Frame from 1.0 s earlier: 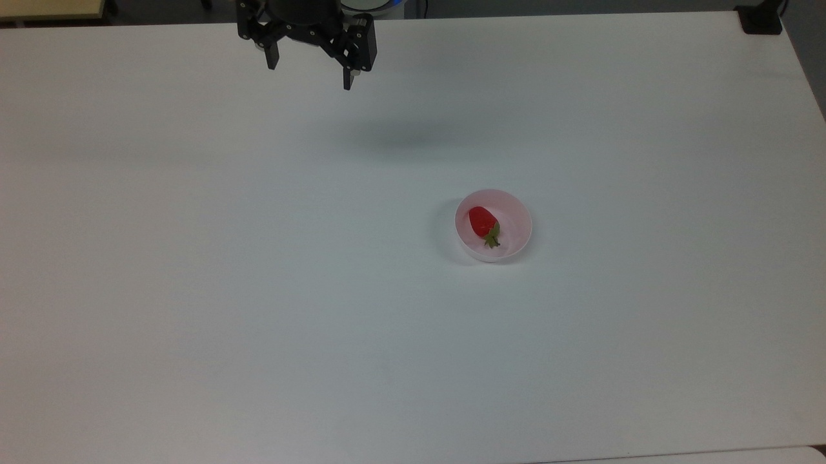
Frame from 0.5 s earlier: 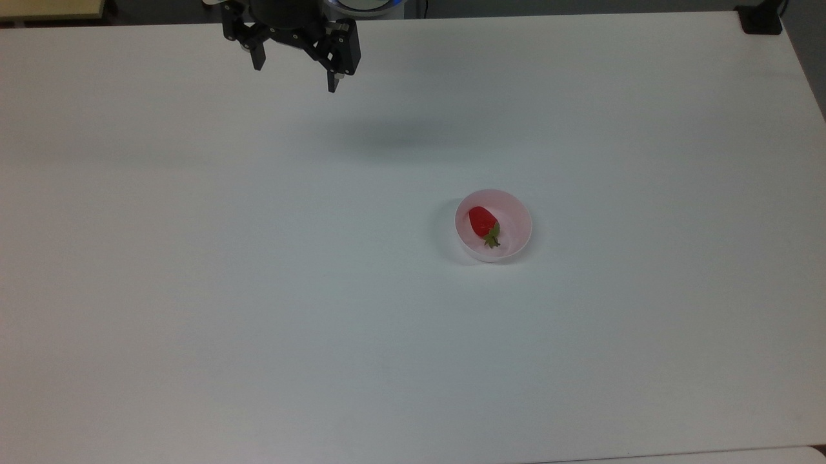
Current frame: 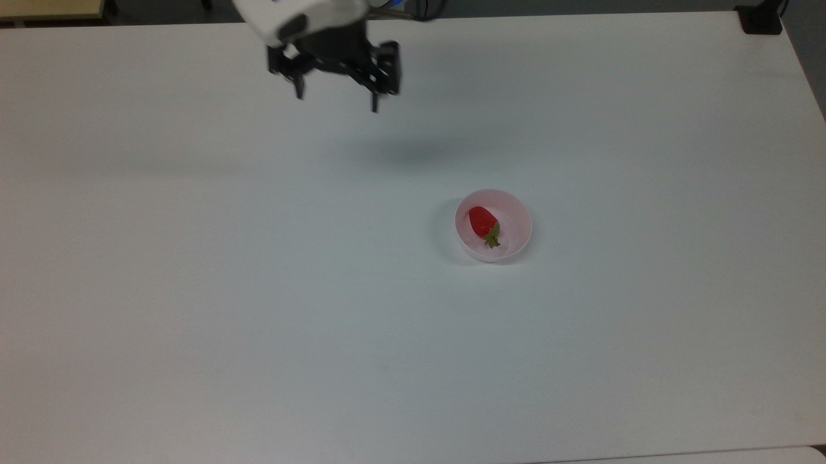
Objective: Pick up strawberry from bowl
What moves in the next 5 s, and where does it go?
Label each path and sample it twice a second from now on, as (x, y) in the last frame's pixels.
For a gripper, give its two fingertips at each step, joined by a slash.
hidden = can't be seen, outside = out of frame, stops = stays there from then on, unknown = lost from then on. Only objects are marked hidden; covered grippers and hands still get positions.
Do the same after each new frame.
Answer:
red strawberry with green leaves: (484, 226) (484, 226) (484, 226) (484, 226) (484, 226) (488, 226) (475, 225) (427, 218) (351, 225) (315, 229) (314, 228)
gripper: (309, 96)/(375, 108) (386, 163)/(451, 165) (449, 209)/(502, 208) (469, 221)/(509, 219) (465, 226)/(506, 222) (474, 226)/(508, 223) (482, 224)/(508, 221) (430, 212)/(457, 210) (325, 223)/(353, 223) (302, 226)/(329, 227) (278, 205)/(339, 207)

